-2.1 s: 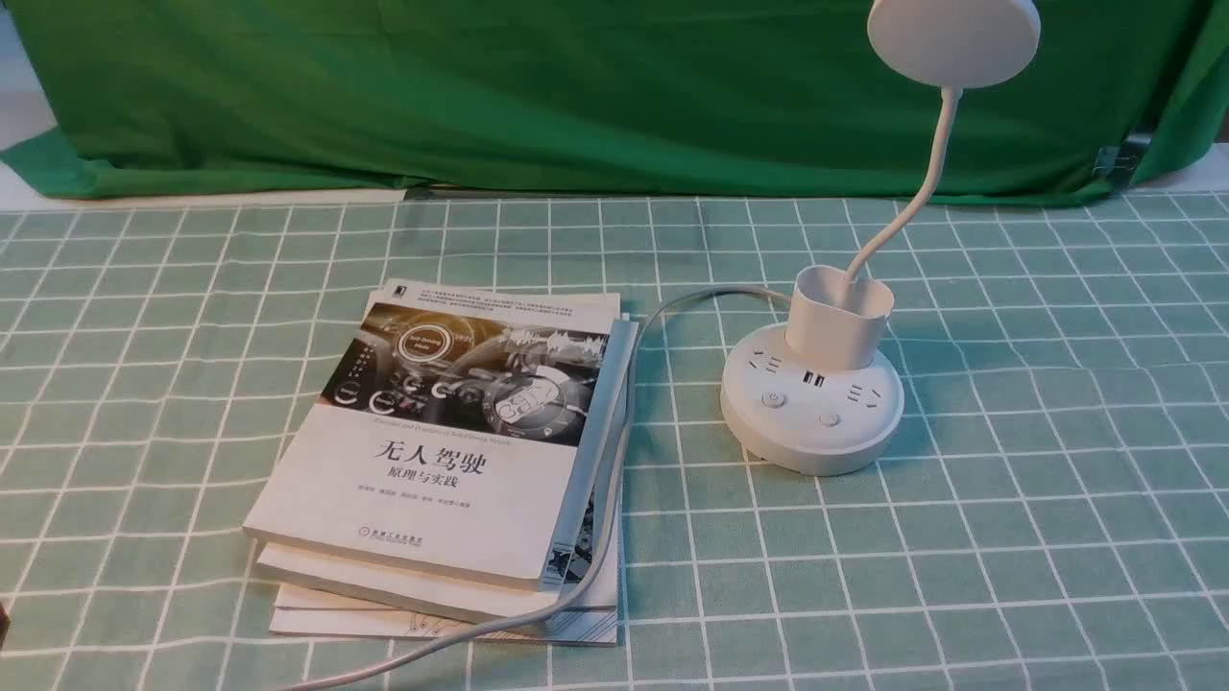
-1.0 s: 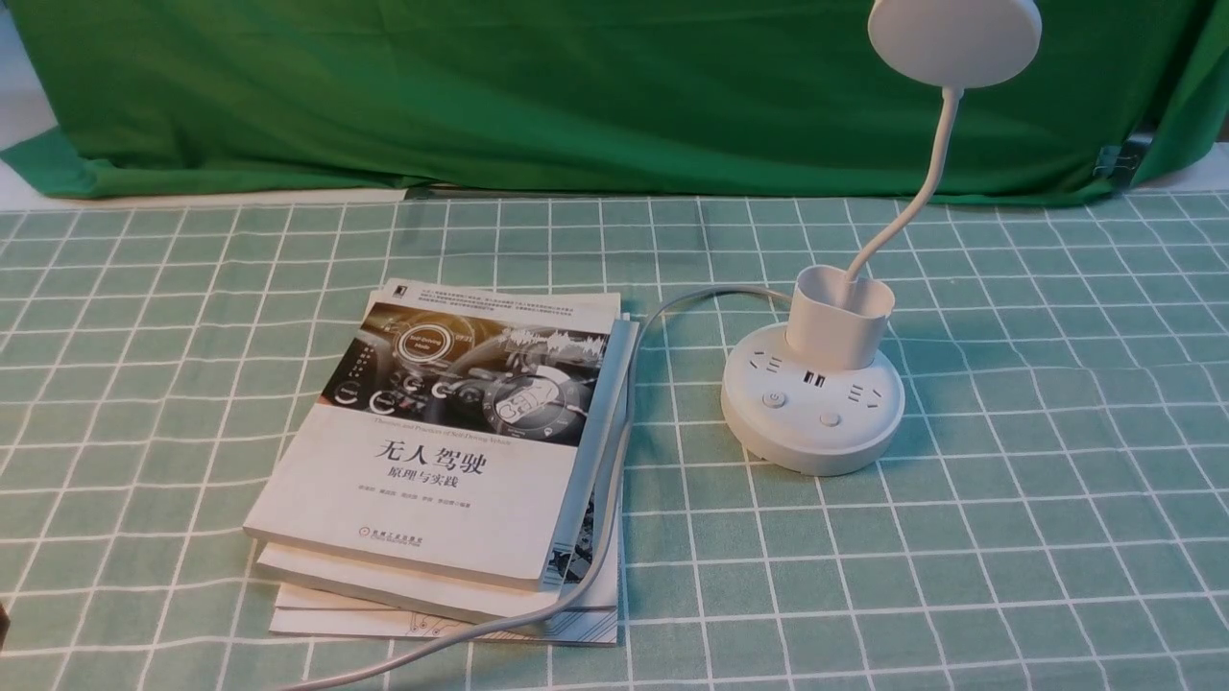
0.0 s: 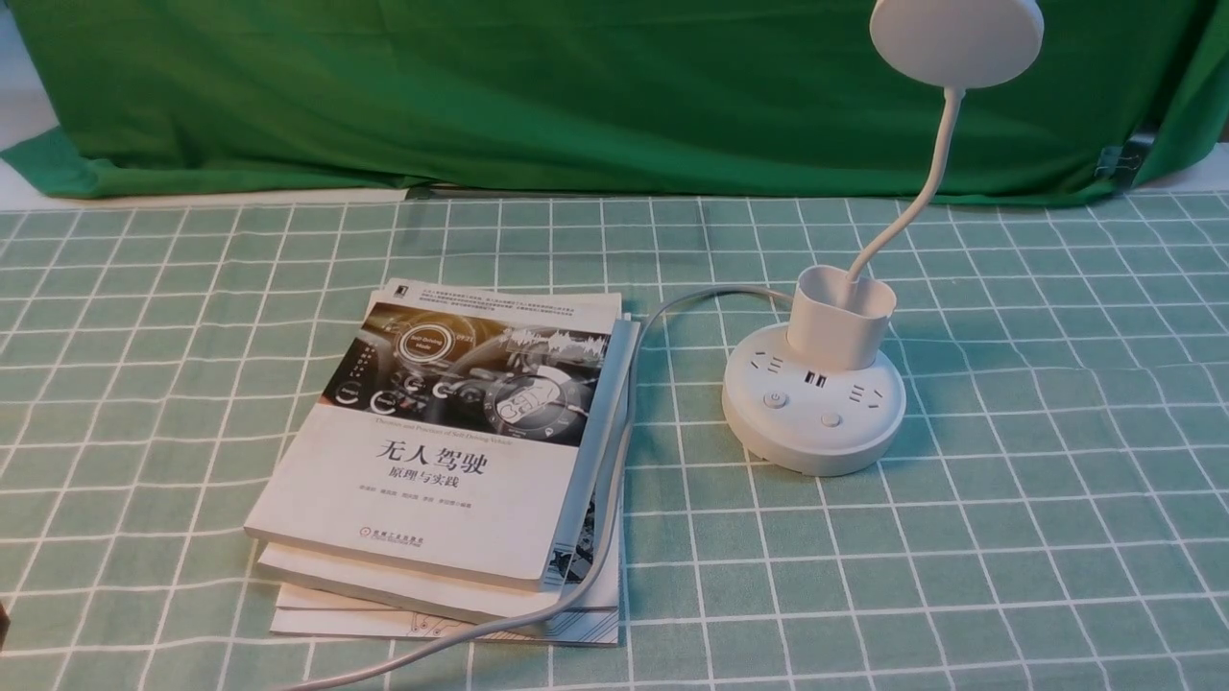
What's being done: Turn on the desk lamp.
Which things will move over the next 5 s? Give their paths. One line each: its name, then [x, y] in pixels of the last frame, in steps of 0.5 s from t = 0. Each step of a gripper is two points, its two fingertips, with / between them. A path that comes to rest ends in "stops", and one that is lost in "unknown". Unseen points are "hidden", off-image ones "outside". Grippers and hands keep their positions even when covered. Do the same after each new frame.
robot's right gripper: outside outside [931, 390]/[935, 388] [850, 394]/[854, 393] [844, 402]/[848, 400] [833, 396]/[837, 394] [828, 404]/[832, 402] [831, 414]/[835, 412] [846, 415]/[850, 413] [1060, 340]/[1069, 337] outside

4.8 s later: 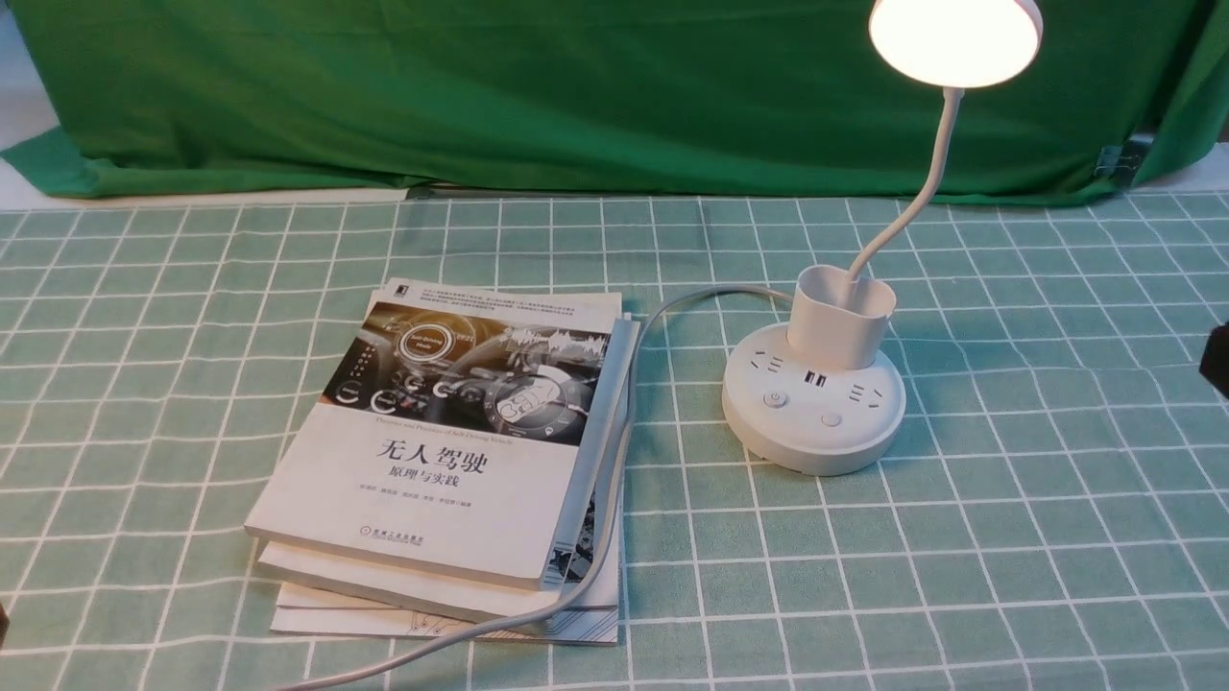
robot's right gripper: [1214, 349]/[1227, 344] outside outside outside stops

